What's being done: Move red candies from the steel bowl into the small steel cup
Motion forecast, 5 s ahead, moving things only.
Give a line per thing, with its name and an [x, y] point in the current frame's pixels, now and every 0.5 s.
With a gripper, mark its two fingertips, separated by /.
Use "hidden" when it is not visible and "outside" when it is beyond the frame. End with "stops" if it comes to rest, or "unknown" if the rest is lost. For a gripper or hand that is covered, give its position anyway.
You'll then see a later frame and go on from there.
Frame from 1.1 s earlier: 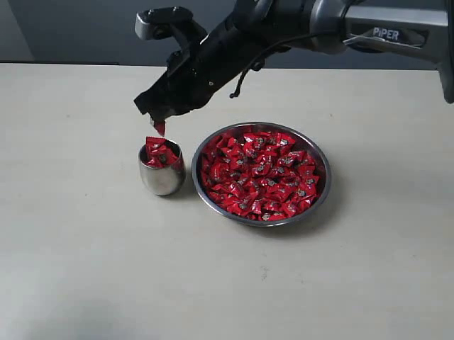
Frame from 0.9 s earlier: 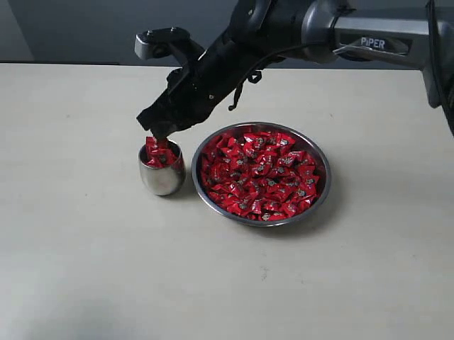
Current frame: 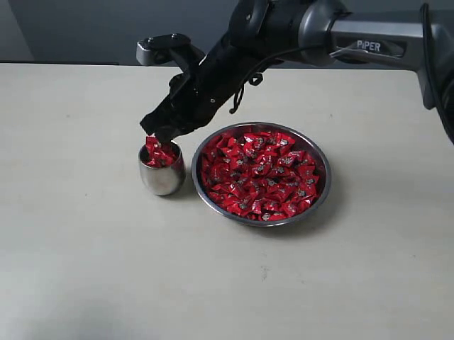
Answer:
robot's right gripper: [155, 139]/[155, 139] [155, 140]/[155, 139] [147, 144]/[162, 137] [139, 148]/[155, 142] [134, 149]/[150, 142] [138, 146]/[153, 139] [133, 115]/[149, 107] [175, 50]/[175, 50] [216, 43]/[216, 43] [234, 19]/[235, 19] [239, 46]/[239, 46]

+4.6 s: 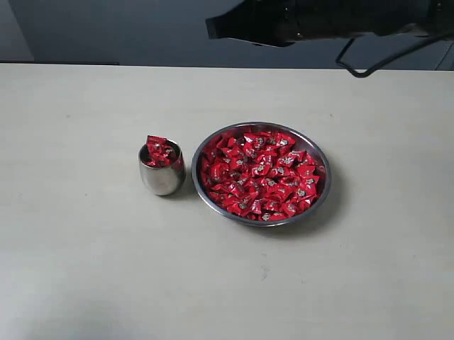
robot's right gripper: [234, 23]/[234, 23] [242, 49]/[243, 49] [304, 16]/[304, 16] outside outside outside outside outside outside stops

